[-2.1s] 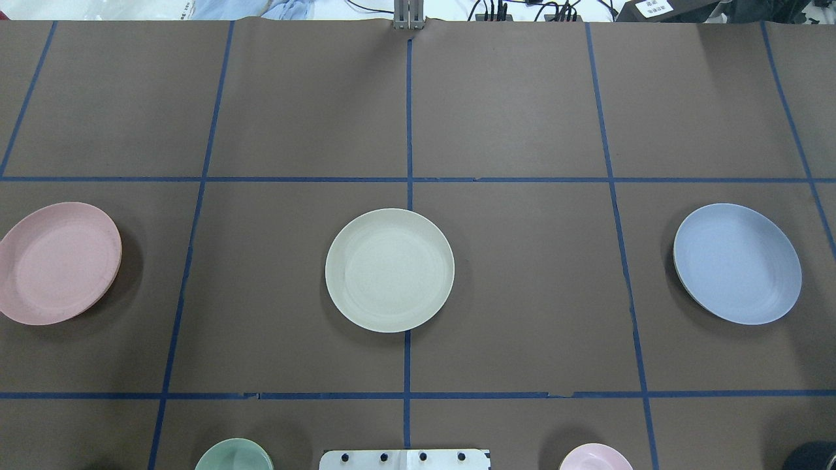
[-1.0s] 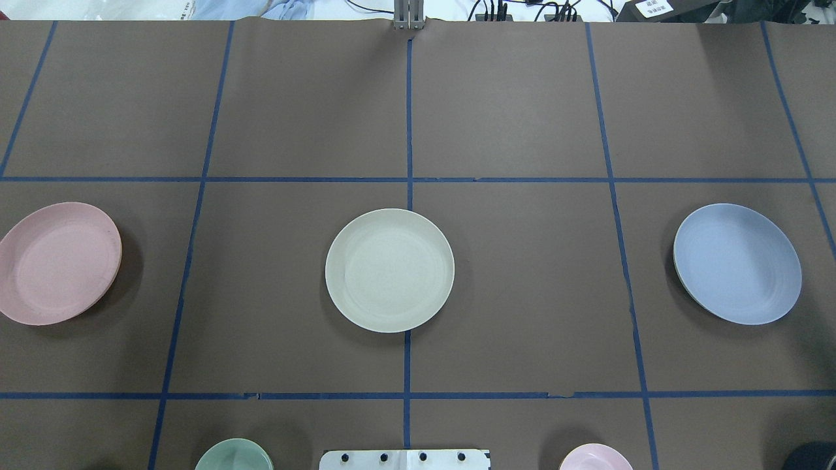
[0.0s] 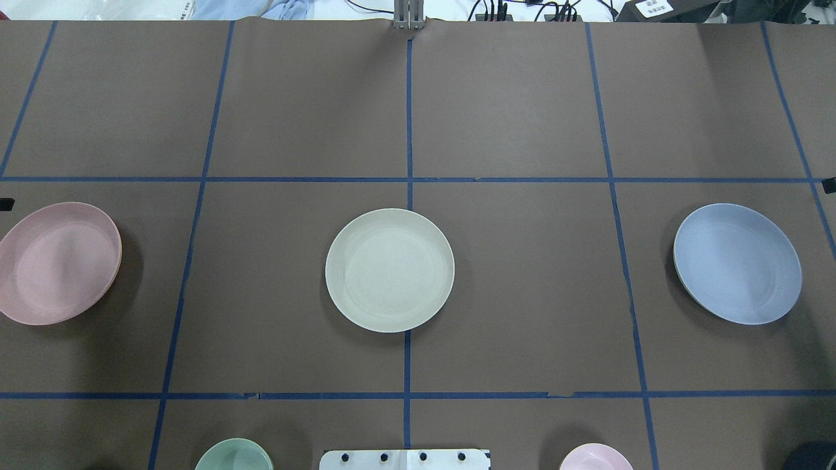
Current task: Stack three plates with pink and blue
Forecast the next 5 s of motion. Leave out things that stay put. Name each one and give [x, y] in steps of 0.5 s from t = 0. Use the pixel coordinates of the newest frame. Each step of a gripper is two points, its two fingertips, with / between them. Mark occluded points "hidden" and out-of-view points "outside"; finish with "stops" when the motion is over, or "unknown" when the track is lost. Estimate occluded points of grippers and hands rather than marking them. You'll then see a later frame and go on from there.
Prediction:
pink plate: [58, 262] [58, 263] [59, 264] [68, 262] [108, 245] [148, 228] [287, 238] [386, 249] [392, 252] [390, 259] [389, 269]
robot's left gripper: outside/[11, 207] outside/[22, 243] [3, 229]/[29, 249] [26, 237]/[27, 238] [50, 229]/[51, 230] [105, 187]/[106, 188] [253, 205]/[255, 206] [331, 230]/[332, 230] [333, 231]/[335, 231] [321, 237]/[323, 238] [328, 248]/[329, 248]

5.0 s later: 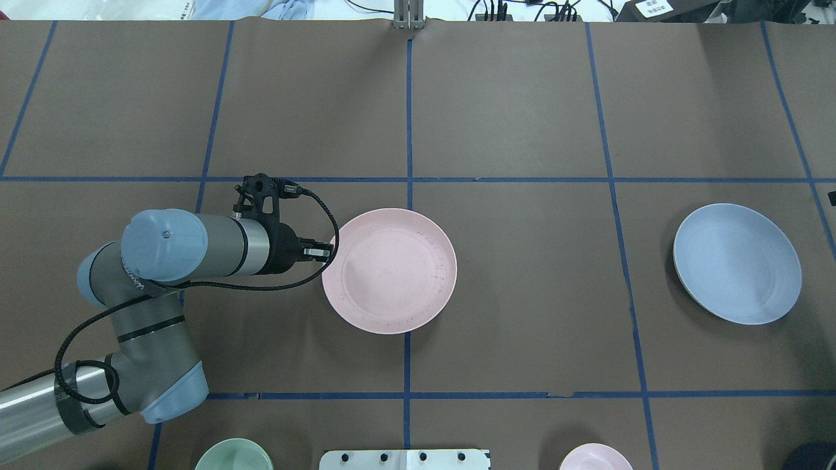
blue plate: [737, 264] [737, 264] [737, 264] [737, 264] [737, 264] [737, 264] [722, 269] [661, 240] [593, 203] [513, 202] [427, 245]
robot's left gripper: [328, 249]/[330, 249] [316, 243]/[335, 246] [222, 211]/[259, 231] [159, 206]/[194, 233] [154, 206]/[190, 233] [154, 206]/[189, 233] [154, 206]/[190, 233] [144, 198]/[180, 225] [21, 133]/[60, 167] outside outside
robot's right gripper: [830, 200]/outside [830, 201]/outside [827, 219]/outside [786, 252]/[831, 249] [776, 264]/[814, 262] [784, 269]/[791, 268] [775, 262]/[778, 261] [722, 219]/[724, 219] [654, 198]/[655, 198] [569, 199]/[571, 199] [483, 251]/[485, 251]

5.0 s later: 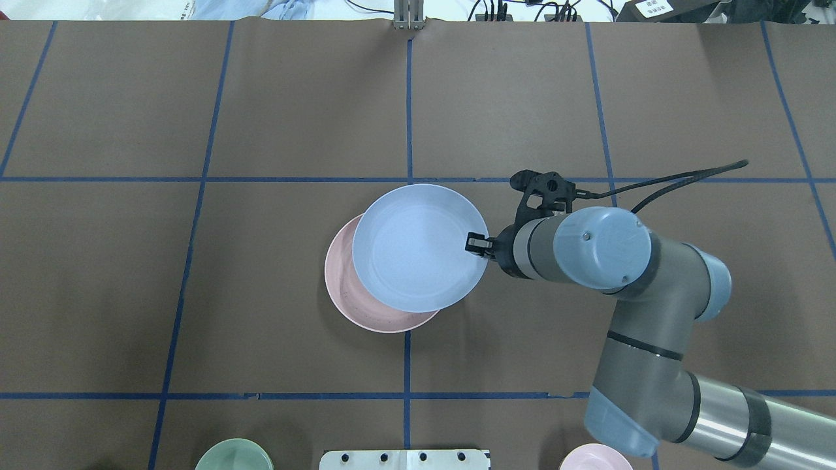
blue plate: [421, 248] [397, 264] [391, 267] stops
robot's right gripper: [481, 253]/[483, 253] [458, 267]/[460, 267] [451, 267]/[454, 267] [440, 255]/[475, 261] [498, 187]/[549, 193] [628, 113]/[683, 110] [792, 106]/outside outside outside outside outside

